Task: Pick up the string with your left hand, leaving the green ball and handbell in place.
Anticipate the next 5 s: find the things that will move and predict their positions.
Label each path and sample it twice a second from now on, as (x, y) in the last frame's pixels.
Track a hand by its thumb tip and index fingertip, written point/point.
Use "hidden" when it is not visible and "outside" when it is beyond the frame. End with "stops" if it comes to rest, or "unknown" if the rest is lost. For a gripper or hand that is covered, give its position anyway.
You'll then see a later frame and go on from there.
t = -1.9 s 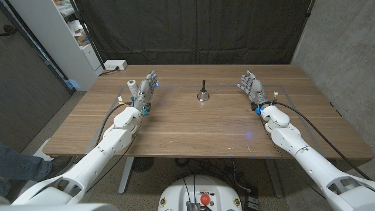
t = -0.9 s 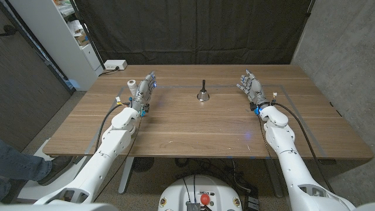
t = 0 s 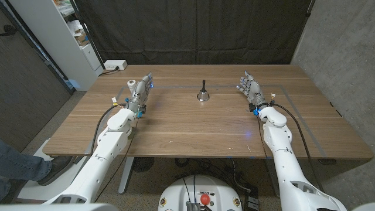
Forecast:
left robot hand: (151, 72)/(152, 77) (146, 73)/(148, 77) (144, 73)/(146, 77) (140, 73)/(142, 76) (136, 72)/(138, 76) (131, 72)/(133, 75) (126, 71)/(127, 74) (121, 71)/(122, 74) (116, 72)/(117, 75) (110, 74)/(112, 77) (106, 76)/(107, 79)

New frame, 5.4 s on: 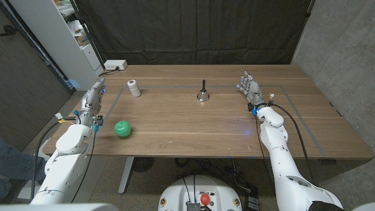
left robot hand: (103, 78)/(104, 81) (102, 78)/(103, 81) (102, 78)/(102, 81) (103, 80)/(99, 81) (104, 81)/(97, 81) (108, 82)/(97, 82) (113, 83)/(100, 82) (117, 83)/(103, 81) (120, 85)/(105, 81) (123, 87)/(106, 82) (125, 87)/(108, 82)

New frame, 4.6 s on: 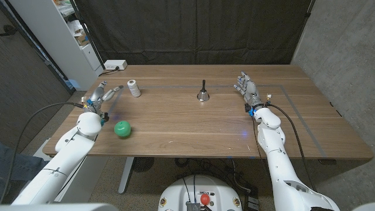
left robot hand: (123, 87)/(107, 82) (125, 87)/(108, 82) (128, 87)/(111, 81) (130, 88)/(114, 82) (131, 89)/(115, 84) (132, 90)/(117, 84) (134, 90)/(120, 84) (135, 90)/(122, 83) (137, 90)/(124, 83) (138, 90)/(125, 83) (140, 89)/(126, 82)

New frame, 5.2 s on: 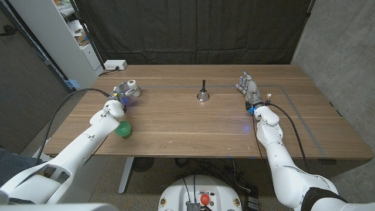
white string spool: (134, 88) (134, 88) (134, 88) (134, 88) (134, 88) (133, 88) (131, 88) (129, 87) (128, 86) (128, 84) (127, 82)
green ball: (122, 129) (122, 129) (125, 130) (127, 131) (129, 135) (133, 146) (136, 149) (128, 147) (122, 146) (127, 147) (129, 148)
left robot hand: (141, 88)/(127, 82) (143, 88)/(128, 82) (142, 88)/(129, 83) (141, 87)/(129, 83) (140, 88)/(129, 83) (139, 88)/(129, 83) (138, 88)/(127, 82) (137, 88)/(125, 81) (136, 87)/(124, 80) (135, 84)/(123, 78) (135, 82)/(122, 75)

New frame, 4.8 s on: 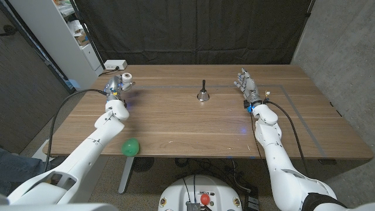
white string spool: (127, 83) (127, 80) (126, 78) (126, 75) (126, 73) (126, 71) (126, 69) (125, 68) (125, 66) (126, 65) (126, 63)
green ball: (131, 148) (127, 147) (123, 147) (124, 147) (128, 148) (129, 148) (123, 147) stops
left robot hand: (135, 83)/(122, 76) (135, 80)/(122, 74) (135, 78)/(121, 71) (135, 76)/(121, 69) (135, 74)/(121, 67) (135, 72)/(121, 66) (134, 70)/(120, 65) (133, 67)/(119, 63) (133, 66)/(119, 61) (134, 64)/(119, 59) (134, 63)/(119, 58)

